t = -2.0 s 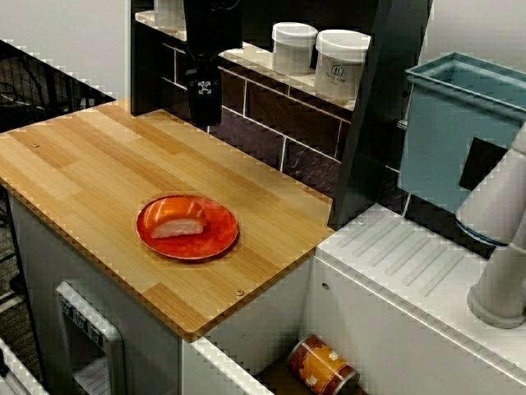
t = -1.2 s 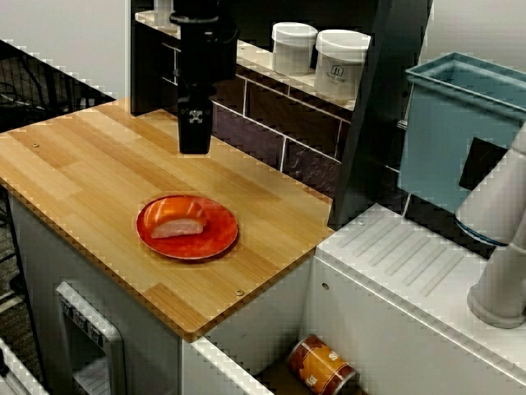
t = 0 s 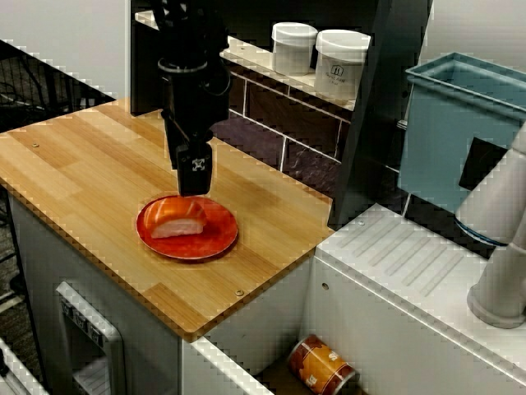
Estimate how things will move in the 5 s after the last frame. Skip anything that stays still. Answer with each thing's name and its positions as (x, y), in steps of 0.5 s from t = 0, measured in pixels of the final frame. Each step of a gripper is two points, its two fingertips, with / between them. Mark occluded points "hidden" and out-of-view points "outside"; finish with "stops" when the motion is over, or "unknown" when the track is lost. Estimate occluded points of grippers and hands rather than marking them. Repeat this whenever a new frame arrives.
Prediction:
salmon sushi: (175, 217) (175, 217) (175, 217) (175, 214) (172, 201) (166, 164) (147, 109) (122, 111) (105, 125) (96, 147) (89, 156)
black robot gripper: (194, 193)/(182, 165) (188, 211)/(176, 180) (183, 217)/(173, 187) (178, 225)/(170, 195) (169, 220)/(165, 192) (160, 180)/(157, 156) (139, 126)/(141, 104) (114, 127)/(118, 105) (96, 139)/(101, 116) (84, 162)/(93, 133) (79, 163)/(92, 135)

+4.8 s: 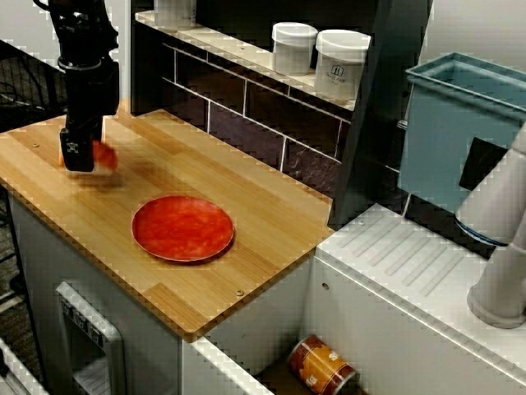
salmon sushi: (89, 157) (88, 153) (88, 152) (88, 152) (88, 152) (87, 154) (85, 156) (101, 158) (132, 160) (164, 167) (188, 195)
black robot gripper: (79, 169)/(91, 138) (80, 154)/(93, 129) (79, 143)/(92, 119) (79, 137)/(90, 113) (88, 152)/(96, 127) (89, 166)/(96, 141) (86, 166)/(93, 143) (100, 169)/(111, 144) (129, 175)/(142, 148) (160, 185)/(173, 156) (185, 213)/(196, 184)

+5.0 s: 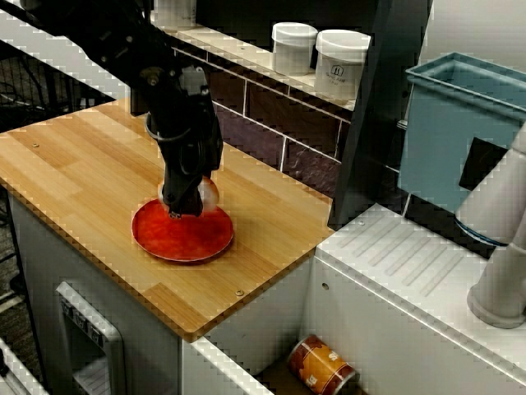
salmon sushi: (188, 195) (188, 210) stops
black robot gripper: (185, 213)/(196, 184) (181, 225)/(193, 193) (173, 209)/(187, 172) (166, 204)/(183, 165) (164, 212)/(183, 174) (168, 223)/(186, 185) (171, 234)/(190, 195) (161, 247)/(183, 207) (156, 251)/(179, 212) (164, 232)/(186, 194) (173, 226)/(192, 188)

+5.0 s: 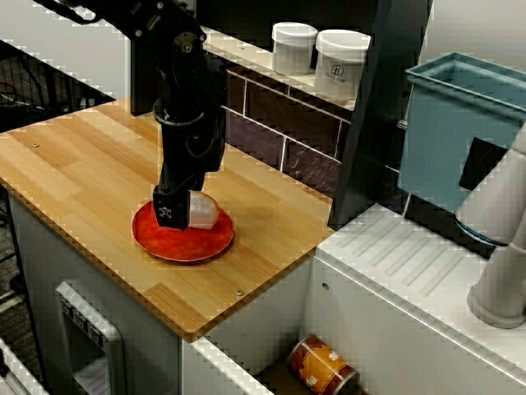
black robot gripper: (173, 226)/(192, 188) (175, 235)/(194, 197) (171, 235)/(192, 197) (167, 242)/(188, 203) (164, 246)/(186, 208) (156, 250)/(180, 212) (144, 253)/(170, 215) (164, 241)/(186, 205) (168, 238)/(190, 202) (167, 241)/(189, 203) (155, 254)/(180, 214)

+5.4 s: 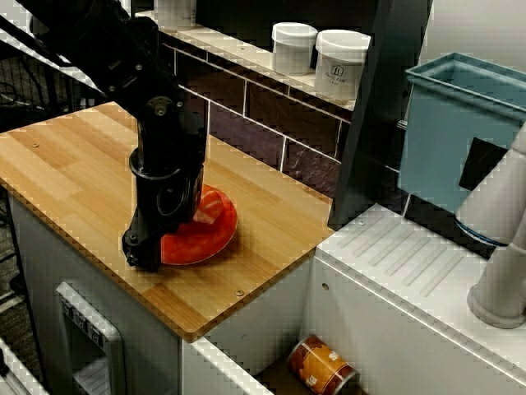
black robot gripper: (144, 267)/(171, 223) (129, 272)/(157, 233) (141, 239)/(166, 202) (156, 216)/(178, 180) (162, 213)/(183, 178) (167, 214)/(187, 179) (172, 216)/(191, 182) (177, 222)/(194, 187) (179, 224)/(195, 190) (184, 228)/(199, 195) (192, 233)/(205, 201)

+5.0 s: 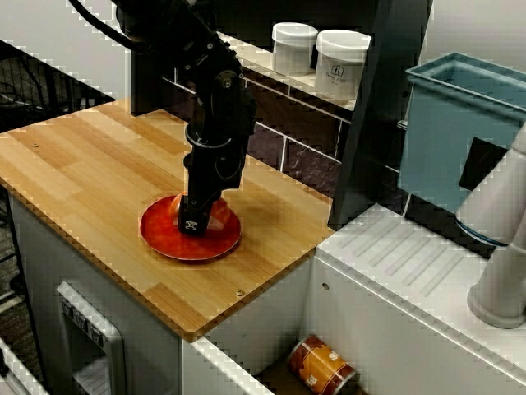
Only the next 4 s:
salmon sushi: (200, 211) (191, 208) (179, 168) (150, 131) (125, 130) (107, 142) (98, 153) stops
black robot gripper: (192, 233)/(205, 201) (184, 228)/(196, 198) (172, 186)/(183, 160) (144, 147)/(154, 124) (119, 146)/(128, 123) (102, 154)/(112, 130) (95, 159)/(104, 133) (96, 156)/(104, 129) (96, 148)/(104, 123)

